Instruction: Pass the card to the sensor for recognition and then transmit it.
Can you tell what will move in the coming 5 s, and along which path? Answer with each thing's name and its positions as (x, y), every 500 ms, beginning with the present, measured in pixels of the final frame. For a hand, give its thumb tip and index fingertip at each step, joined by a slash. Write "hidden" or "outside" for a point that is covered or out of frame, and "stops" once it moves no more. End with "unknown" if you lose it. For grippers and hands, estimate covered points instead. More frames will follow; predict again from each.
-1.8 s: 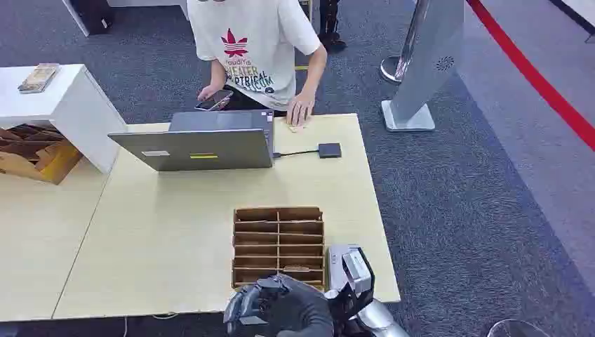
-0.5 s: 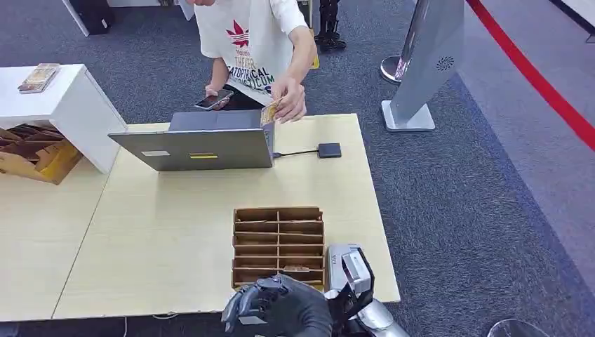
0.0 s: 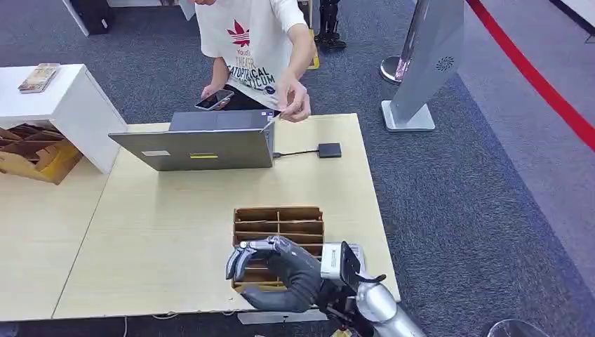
yellow printed card: (272, 121) (262, 119) (261, 128) (261, 136) (260, 143) (260, 144) (260, 144) (274, 142) (297, 138) (305, 165) (313, 192)
robot hand: (243, 292)/(231, 277) (232, 242)/(236, 149) (243, 210)/(239, 130) (253, 178)/(243, 111) (262, 151)/(248, 99) (266, 149)/(258, 113) (271, 147)/(268, 128) (288, 144)/(291, 132) (313, 142)/(322, 129) (321, 167)/(327, 155) (328, 193)/(333, 180)
human hand on the right: (282, 108)/(283, 116) (269, 108)/(271, 116) (267, 115)/(271, 123) (266, 121)/(271, 129) (266, 127)/(272, 134) (274, 126)/(281, 134) (281, 126)/(289, 133) (284, 134)/(291, 141) (284, 149)/(287, 155) (281, 150)/(285, 156) (278, 151)/(283, 157)

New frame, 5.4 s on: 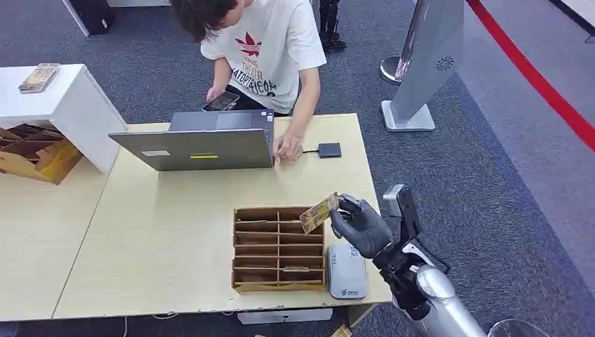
yellow printed card: (319, 213) (346, 222) (354, 234) (358, 238) (360, 241) (360, 248) (359, 253) (356, 260) (356, 267) stops
robot hand: (334, 213)/(337, 200) (359, 221)/(361, 207) (367, 231)/(369, 217) (370, 233)/(371, 219) (369, 236)/(368, 223) (367, 242)/(361, 231) (364, 245)/(359, 233) (359, 249)/(352, 236) (357, 255)/(349, 243) stops

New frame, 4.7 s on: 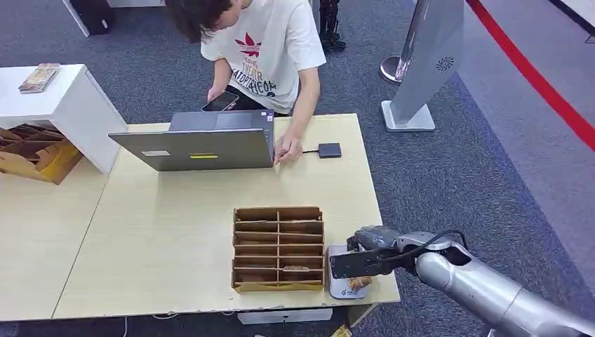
yellow printed card: (359, 269) (359, 269) (358, 268) (358, 268) (358, 268) (356, 267) (342, 253) (335, 217) (349, 184) (326, 146) (282, 100)
yellow printed card: (299, 222) (299, 222) (299, 222) (299, 222) (299, 222) (299, 222) (294, 222) (284, 222) stops
cardboard divider box: (278, 249) (278, 249) (278, 249) (278, 249) (278, 249) (278, 249) (272, 249) (262, 249) stops
robot hand: (359, 257)/(351, 247) (359, 257)/(351, 246) (358, 256)/(350, 246) (358, 256)/(350, 246) (358, 256)/(350, 246) (356, 255)/(348, 245) (345, 244)/(340, 233) (346, 216)/(342, 205) (367, 186)/(363, 178) (346, 148)/(342, 138) (298, 100)/(297, 86)
human hand on the right: (278, 153)/(275, 164) (278, 153)/(275, 164) (278, 153)/(275, 164) (278, 153)/(274, 164) (278, 153)/(274, 164) (278, 153)/(274, 163) (278, 153)/(274, 163) (277, 153)/(274, 164) (278, 152)/(279, 163) (278, 151)/(283, 156) (282, 128)/(287, 136)

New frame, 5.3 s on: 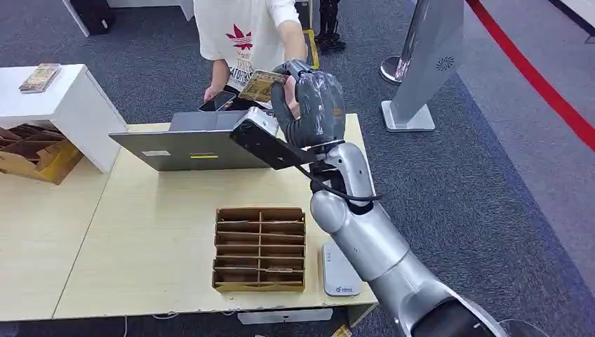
yellow printed card: (263, 87) (267, 84) (286, 114) (305, 145) (298, 146) (294, 148) (294, 149) (296, 145) (293, 146) stops
robot hand: (277, 85)/(276, 71) (273, 85)/(271, 69) (250, 121)/(264, 75) (226, 158)/(257, 82) (238, 193)/(251, 161) (243, 215)/(249, 208) (241, 223)/(244, 215) (249, 228)/(246, 217) (260, 228)/(256, 209) (265, 222)/(261, 182) (267, 231)/(261, 189)
human hand on the left: (205, 100)/(223, 108) (205, 100)/(222, 108) (213, 98)/(223, 108) (220, 97)/(223, 108) (207, 99)/(224, 108) stops
human hand on the right: (287, 96)/(293, 112) (278, 88)/(284, 96) (287, 114)/(295, 121) (297, 140)/(305, 146) (290, 141)/(297, 148) (288, 144)/(294, 152) (290, 146)/(296, 156) (290, 145)/(298, 154) stops

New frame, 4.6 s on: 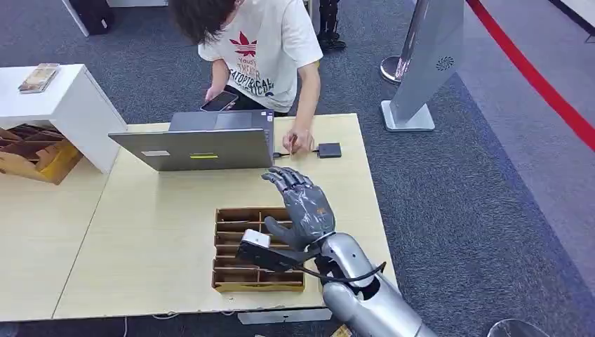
yellow printed card: (282, 222) (282, 222) (282, 222) (282, 222) (282, 222) (282, 222) (282, 222) (287, 221) (294, 218) (301, 210) (310, 181)
robot hand: (267, 220)/(263, 177) (267, 234)/(260, 192) (269, 233)/(263, 198) (273, 231)/(268, 202) (279, 228)/(274, 204) (280, 228)/(276, 211) (282, 229)/(278, 214) (287, 226)/(284, 214) (294, 222)/(291, 213) (301, 215)/(299, 206) (317, 190)/(316, 182)
human hand on the right: (286, 144)/(295, 152) (287, 144)/(295, 151) (287, 141)/(295, 149) (287, 139)/(294, 148) (286, 139)/(294, 149) (287, 140)/(296, 149) (292, 143)/(300, 153) (293, 143)/(299, 155) (290, 137)/(295, 146) (288, 127)/(294, 132) (286, 126)/(293, 132)

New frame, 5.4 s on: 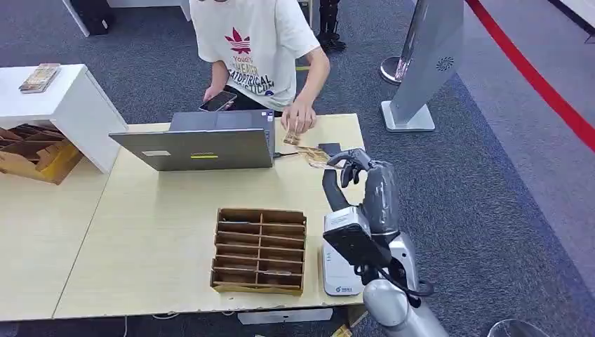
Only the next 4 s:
yellow printed card: (317, 158) (323, 156) (310, 146) (291, 135) (266, 133) (258, 132) (271, 134) (286, 139) (298, 143)
robot hand: (330, 170)/(330, 162) (337, 170)/(336, 161) (324, 159)/(323, 150) (305, 145)/(305, 136) (274, 141)/(271, 131) (242, 162)/(239, 132) (228, 200)/(218, 164) (221, 243)/(198, 217) (216, 276)/(182, 260)
human hand on the right: (284, 126)/(292, 131) (299, 105)/(299, 130) (298, 107)/(300, 127) (292, 114)/(299, 125) (271, 121)/(279, 128) (265, 123)/(270, 132) (274, 127)/(277, 137) (281, 133)/(288, 142) (287, 139)/(296, 147)

